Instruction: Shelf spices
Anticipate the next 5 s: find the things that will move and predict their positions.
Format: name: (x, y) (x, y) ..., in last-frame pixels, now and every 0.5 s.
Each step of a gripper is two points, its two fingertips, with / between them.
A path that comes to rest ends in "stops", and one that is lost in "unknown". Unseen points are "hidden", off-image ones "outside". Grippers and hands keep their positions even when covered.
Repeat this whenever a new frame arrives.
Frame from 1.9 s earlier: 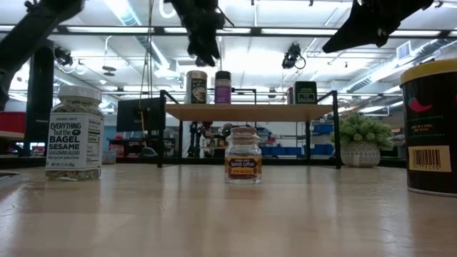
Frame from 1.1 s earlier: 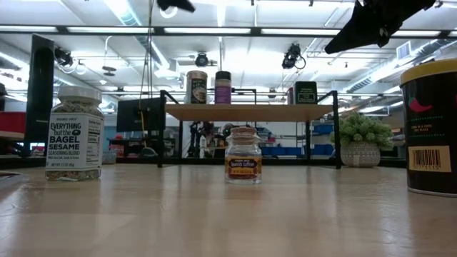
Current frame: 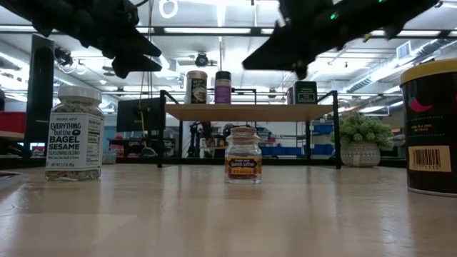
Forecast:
bagel sesame seasoning jar: (75, 133) (75, 133) (75, 133) (75, 133) (75, 133) (76, 133) (92, 120) (119, 99) (159, 80) (228, 91) (228, 158)
robot's left gripper: (161, 67)/(161, 53) (163, 62)/(163, 52) (166, 56)/(167, 47) (166, 56)/(167, 47) (166, 57)/(167, 47) (164, 61)/(165, 52) (164, 63)/(165, 53) (160, 59)/(160, 49) (153, 56)/(153, 46) stops
robot's right gripper: (243, 65)/(243, 66) (198, 73)/(198, 73) (159, 73)/(162, 76) (111, 84)/(127, 98) (83, 87)/(110, 102) (71, 80)/(94, 98) (78, 89)/(92, 99) (98, 75)/(110, 86) (162, 45)/(170, 55) (233, 33)/(238, 39) (249, 54)/(253, 60)

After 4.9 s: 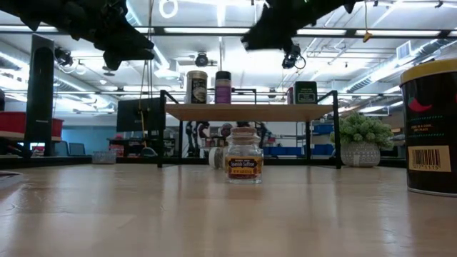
bagel sesame seasoning jar: (228, 158) (228, 158) (228, 158) (228, 158) (228, 158) (228, 158) (226, 158) (221, 159) (217, 159) stops
robot's left gripper: (153, 56)/(154, 46) (155, 52)/(155, 43) (154, 35)/(154, 35) (138, 44)/(138, 44) stops
robot's right gripper: (243, 42)/(246, 49) (258, 57)/(262, 64) (273, 71)/(276, 75) (271, 94)/(274, 99) (238, 125)/(248, 127) (222, 148)/(240, 141) (228, 167)/(245, 162) (220, 161)/(236, 158) (210, 151)/(227, 154) (210, 145)/(227, 149) (211, 147)/(228, 151)

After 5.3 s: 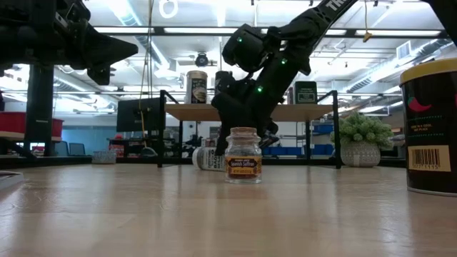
bagel sesame seasoning jar: (215, 159) (214, 159) (211, 156) (211, 135) (232, 95) (249, 64) (246, 72) (247, 81) (247, 85) (245, 83) (243, 82)
robot's right gripper: (218, 153)/(234, 155) (219, 153)/(232, 156) (219, 153)/(228, 156) (210, 125)/(220, 129) (230, 87)/(240, 91) (249, 59)/(260, 66) (243, 77)/(254, 80) (244, 85)/(255, 87) (242, 90)/(254, 91) (241, 91)/(255, 91) (240, 82)/(255, 82)

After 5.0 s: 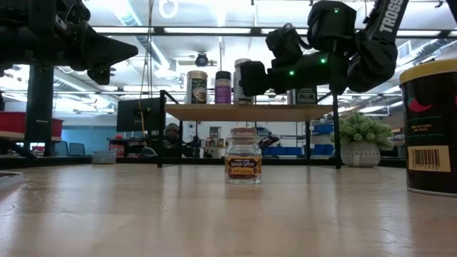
robot's right gripper: (240, 82)/(255, 82) (255, 63)/(271, 62) (256, 35)/(256, 35) (213, 72)/(213, 72) (237, 74)/(237, 74) (245, 89)/(245, 89) (284, 78)/(284, 78) (244, 78)/(244, 78) (254, 92)/(254, 92) (243, 85)/(243, 85) (242, 82)/(242, 82)

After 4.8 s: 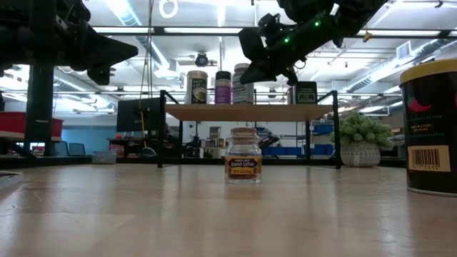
robot's right gripper: (240, 80)/(240, 80) (243, 81)/(243, 81) (246, 85)/(246, 85) (250, 91)/(250, 91) (246, 88)/(246, 88) (245, 84)/(245, 84) (224, 87)/(224, 87) (251, 66)/(251, 66) (305, 44)/(305, 44) (342, 37)/(342, 44) (406, 24)/(379, 59)

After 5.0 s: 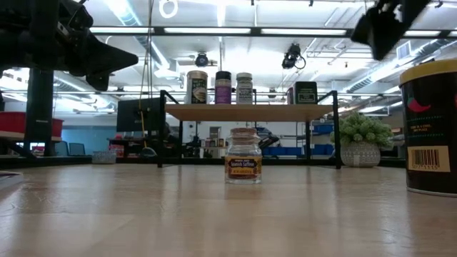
black canister with yellow lid: (441, 128) (448, 126) (373, 131) (307, 138) (306, 138) stops
robot's right gripper: (406, 24)/(379, 59) outside/(425, 93) (389, 82)/(364, 99) (310, 96)/(311, 102) (304, 77)/(302, 86) (293, 72)/(291, 83) (308, 85)/(299, 95) (307, 105)/(301, 114) (302, 105)/(298, 113) stops

